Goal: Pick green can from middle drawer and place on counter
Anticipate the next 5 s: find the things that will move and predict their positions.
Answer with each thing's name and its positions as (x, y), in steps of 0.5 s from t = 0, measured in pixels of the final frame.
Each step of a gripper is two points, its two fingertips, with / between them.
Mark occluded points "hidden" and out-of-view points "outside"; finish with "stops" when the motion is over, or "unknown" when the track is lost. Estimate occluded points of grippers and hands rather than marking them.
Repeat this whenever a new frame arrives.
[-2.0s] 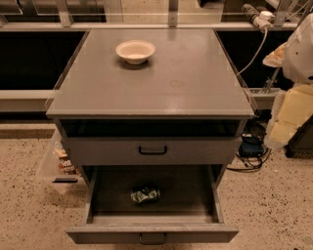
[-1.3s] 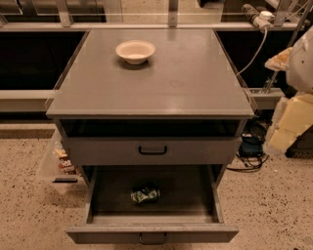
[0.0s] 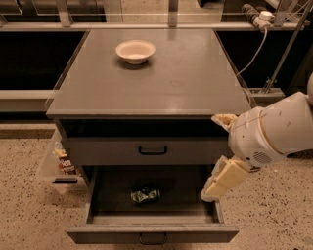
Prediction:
robot gripper: (213, 118)/(204, 198) (213, 123)/(201, 198) (212, 129)/(198, 199) (210, 139)/(194, 203) (202, 157)/(188, 213) (200, 165)/(186, 218) (197, 172)/(183, 222) (193, 178)/(179, 224) (185, 180)/(173, 224) (181, 182)/(169, 224) (177, 179)/(165, 222)

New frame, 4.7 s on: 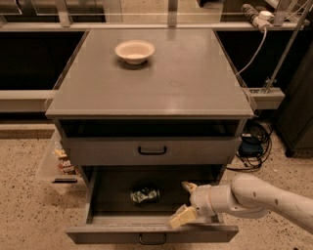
robot gripper: (182, 183)/(170, 226) (175, 177)/(162, 221) (169, 174)/(157, 218) (166, 172)/(153, 216) (166, 173)/(151, 218) (166, 171)/(149, 216) (162, 169)/(146, 213) (157, 167)/(142, 212) (154, 166)/(140, 211) (151, 171)/(139, 215) (148, 175)/(138, 219)

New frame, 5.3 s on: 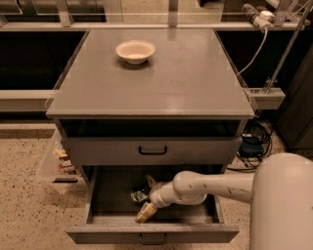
green can: (145, 195) (143, 196) (141, 198) (140, 200) (139, 201) (152, 198) (168, 192) (176, 188) (178, 186) (180, 183) (185, 175)
robot gripper: (147, 176)/(137, 221) (144, 181)/(137, 212) (140, 188)/(135, 208) (140, 191)/(135, 209) (139, 192)/(135, 210) (153, 188)/(147, 206) (169, 183)/(163, 202) (177, 178)/(171, 198) (178, 176)/(172, 197) (180, 171)/(175, 194) (183, 162)/(179, 187)

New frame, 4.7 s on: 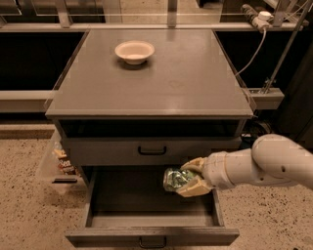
green can: (182, 180) (186, 172) (186, 157) (185, 137) (184, 118) (183, 106) (181, 94) (179, 81) (180, 79) (182, 80) (184, 81)
robot gripper: (181, 168)/(177, 191) (184, 159)/(179, 185) (184, 142)/(180, 170) (182, 122)/(180, 151) (180, 102)/(179, 132) (179, 90)/(178, 119) (178, 78)/(177, 106) (175, 66)/(175, 92) (176, 64)/(175, 89) (178, 61)/(177, 91) (182, 51)/(181, 97)

